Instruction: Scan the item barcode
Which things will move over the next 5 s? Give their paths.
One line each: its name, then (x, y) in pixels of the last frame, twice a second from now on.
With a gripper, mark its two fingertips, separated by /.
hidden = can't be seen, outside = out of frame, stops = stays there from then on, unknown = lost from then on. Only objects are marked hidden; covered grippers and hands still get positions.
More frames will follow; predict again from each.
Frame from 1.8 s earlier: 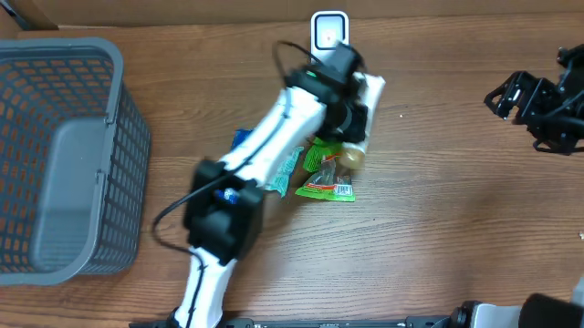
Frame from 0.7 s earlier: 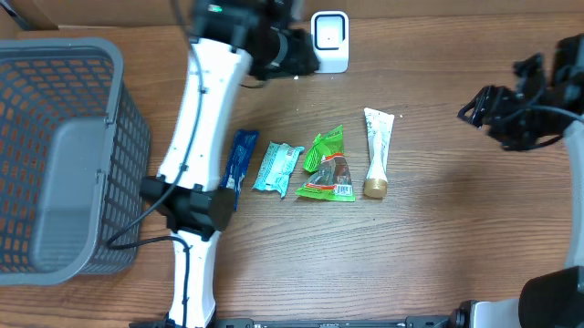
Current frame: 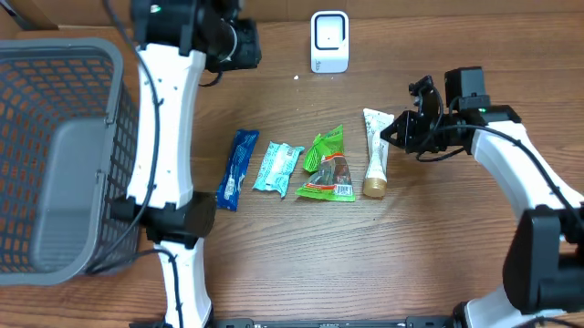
white tube with gold cap: (378, 153) (374, 153) (370, 152) (370, 151) (359, 153) stops
robot's left gripper: (239, 59)/(256, 56) (193, 58)/(241, 53) (189, 58)/(243, 52) stops
robot's right gripper: (381, 136)/(383, 136) (376, 154)/(378, 154) (379, 151)/(382, 152) (369, 138)/(373, 139) (368, 156)/(373, 157) (364, 131)/(370, 132) (339, 158)/(345, 156) (339, 154)/(348, 155) (364, 124)/(383, 127) (356, 164)/(378, 167) (352, 151)/(370, 152)

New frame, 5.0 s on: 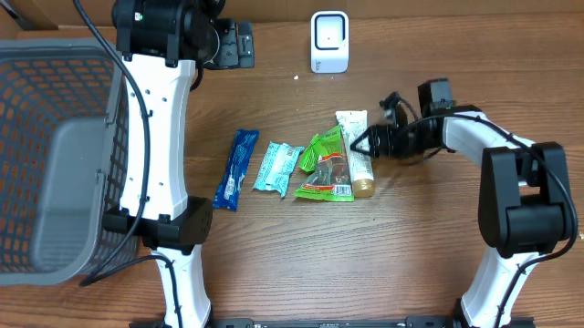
white tube with gold cap: (357, 152) (357, 152) (358, 152) (371, 154) (387, 156) (387, 156) (386, 165) (389, 184) (381, 188) (380, 191) (390, 190)
robot's right gripper: (352, 151)/(370, 152) (356, 121)/(383, 121) (350, 135)/(366, 134) (362, 137)/(367, 139) (398, 137)/(422, 159) (388, 109)/(423, 107) (392, 127)/(401, 126) (426, 156)/(432, 159) (390, 140)/(422, 149) (380, 173)/(406, 189) (391, 169)/(403, 178)

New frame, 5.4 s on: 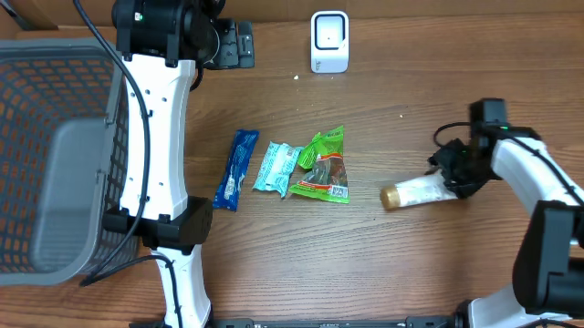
white tube with gold cap: (427, 189) (433, 188) hidden hidden (444, 179) (444, 179) (437, 183) (430, 189) (424, 197) (401, 173) (395, 178)
robot's right gripper: (432, 168)/(449, 188) (415, 184)/(421, 187) (386, 210)/(386, 210) (375, 167)/(385, 167) (384, 144)/(426, 143) (408, 165)/(448, 155) (399, 165)/(426, 162) (381, 172)/(416, 169) (395, 190)/(422, 184) (388, 154)/(406, 159) (381, 162)/(402, 172)

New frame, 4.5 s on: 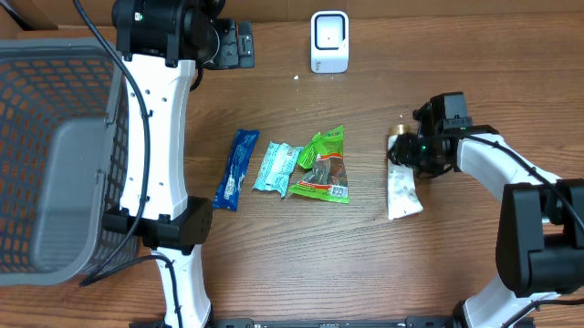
white tube with gold cap: (401, 173) (395, 178) (388, 183) (383, 186) (378, 184) (373, 184) (370, 183) (370, 183) (376, 179) (383, 174) (380, 172)
robot's right gripper: (388, 154)/(406, 159) (381, 162)/(402, 172) (371, 175)/(394, 185) (369, 181)/(402, 191) (365, 188)/(392, 193) (361, 186)/(385, 194) (355, 187)/(382, 195) (367, 192)/(379, 196) (370, 194)/(381, 197) (369, 175)/(397, 184) (366, 182)/(392, 190)

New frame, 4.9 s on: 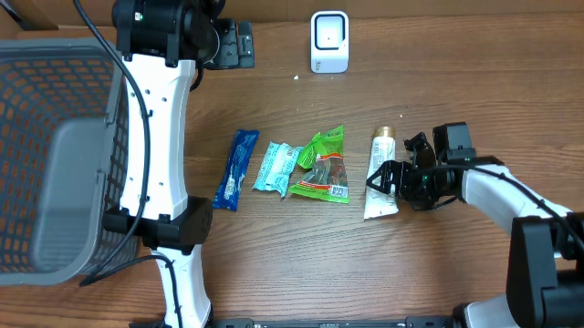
white tube with gold cap: (381, 173) (374, 169) (367, 166) (367, 166) (365, 166) (362, 166) (367, 143) (369, 121) (364, 102) (366, 83) (369, 47)
robot's right gripper: (368, 184)/(394, 193) (364, 175)/(386, 181) (368, 172)/(378, 176) (368, 171)/(379, 176) (360, 165)/(372, 167) (365, 168)/(368, 168) (381, 162)/(383, 162) (367, 121)/(368, 121) (362, 99)/(363, 99) (363, 89)/(364, 89) (369, 41)/(370, 41)

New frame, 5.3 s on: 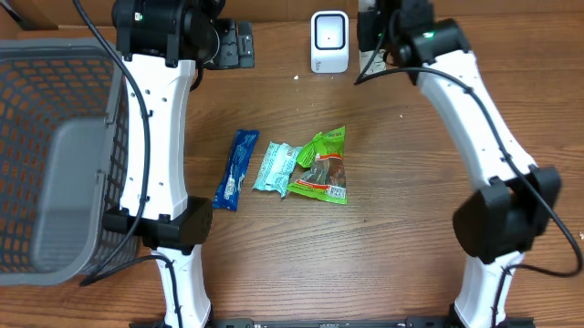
white tube with gold cap: (371, 26) (363, 23) (354, 21) (345, 18) (346, 22) (345, 28) (357, 61) (427, 110) (486, 149) (502, 155) (516, 159)
robot's right gripper: (370, 22)/(371, 22) (360, 22)/(361, 22) (357, 11)/(358, 11) (349, 17)/(349, 16) (352, 24)/(352, 23) (352, 32)/(352, 31) (353, 60)/(354, 60) (451, 104)/(451, 104) (491, 151)/(492, 151) (506, 152)/(506, 152) (507, 147)/(516, 181)

